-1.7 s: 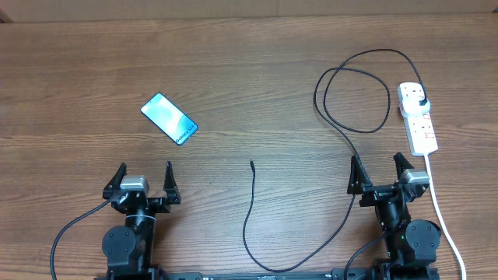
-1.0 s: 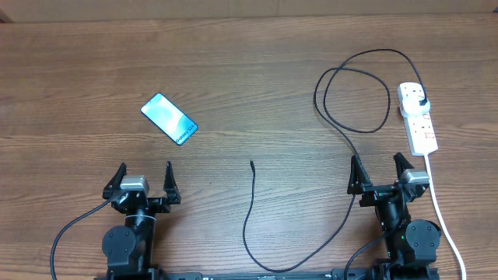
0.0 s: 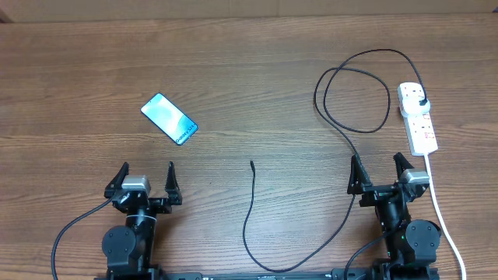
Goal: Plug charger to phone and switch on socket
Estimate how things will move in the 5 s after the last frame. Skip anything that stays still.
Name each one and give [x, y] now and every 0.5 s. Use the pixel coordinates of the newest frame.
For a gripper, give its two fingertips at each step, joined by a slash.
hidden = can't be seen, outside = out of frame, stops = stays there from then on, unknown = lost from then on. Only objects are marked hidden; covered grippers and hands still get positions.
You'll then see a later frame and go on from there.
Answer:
robot's left gripper: [129, 164]/[171, 164] [124, 165]/[168, 165] [118, 144]/[164, 144] [120, 118]/[164, 117] [136, 128]/[174, 124] [138, 130]/[176, 125] [156, 124]/[193, 121] [161, 133]/[195, 121] [163, 131]/[195, 112] [158, 124]/[185, 97] [162, 136]/[186, 110]

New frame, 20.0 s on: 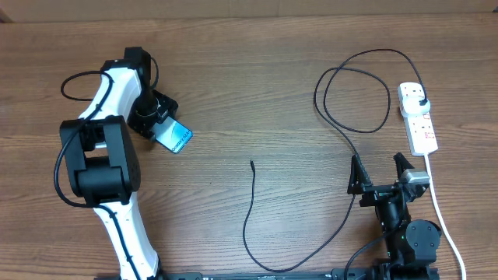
blue-screen smartphone: [162, 128] [171, 103] [185, 86] [205, 80] [211, 79] [212, 79] [212, 79] [212, 79] [212, 79] [211, 79] [210, 84]
robot's left gripper: [156, 138]/[171, 119] [153, 117]/[170, 97] [190, 92]/[201, 66] [206, 91]/[211, 60] [211, 90]/[214, 58] stops

